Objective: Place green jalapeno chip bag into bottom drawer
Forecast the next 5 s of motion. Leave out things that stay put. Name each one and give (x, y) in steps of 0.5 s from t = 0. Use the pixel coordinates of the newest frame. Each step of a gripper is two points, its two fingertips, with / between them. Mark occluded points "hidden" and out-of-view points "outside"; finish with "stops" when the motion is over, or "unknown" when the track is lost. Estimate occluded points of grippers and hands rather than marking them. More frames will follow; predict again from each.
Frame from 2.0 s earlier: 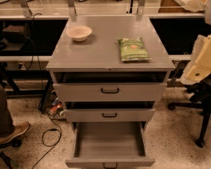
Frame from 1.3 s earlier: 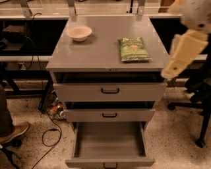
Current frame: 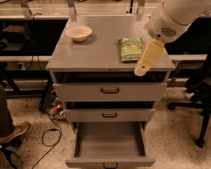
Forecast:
green jalapeno chip bag: (134, 50) (134, 50) (134, 50) (134, 50) (133, 50) (132, 49) (131, 49) (133, 48) (142, 47) (143, 53) (143, 59)
robot gripper: (138, 74)/(140, 64) (136, 66)/(138, 58) (133, 61)/(135, 53) (128, 57)/(130, 49) (126, 55)/(128, 48) (126, 56)/(128, 50) (125, 56)/(127, 52) (128, 55)/(129, 51) (135, 51)/(136, 48) (137, 57)/(138, 54) (139, 64)/(140, 60)

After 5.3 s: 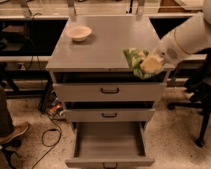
green jalapeno chip bag: (144, 63) (142, 76) (141, 90) (137, 107) (127, 130) (127, 131) (123, 136) (119, 141) (117, 141) (115, 142) (114, 142)
robot gripper: (140, 68)/(141, 64) (139, 82)/(140, 78) (138, 95)/(138, 92) (134, 112)/(135, 109) (125, 134)/(126, 131) (124, 135)/(125, 132) (121, 139)/(121, 136) (116, 144)/(117, 141) (114, 144)/(115, 142) (112, 145)/(112, 142) (111, 144)/(112, 142)

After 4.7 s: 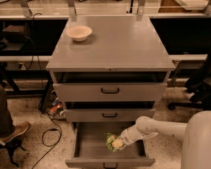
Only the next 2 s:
green jalapeno chip bag: (114, 142) (114, 141) (113, 141) (113, 142) (111, 146)
robot gripper: (111, 145)/(112, 143) (111, 144)/(111, 141) (110, 142)/(111, 140) (110, 142)/(111, 139) (109, 146)/(110, 138)

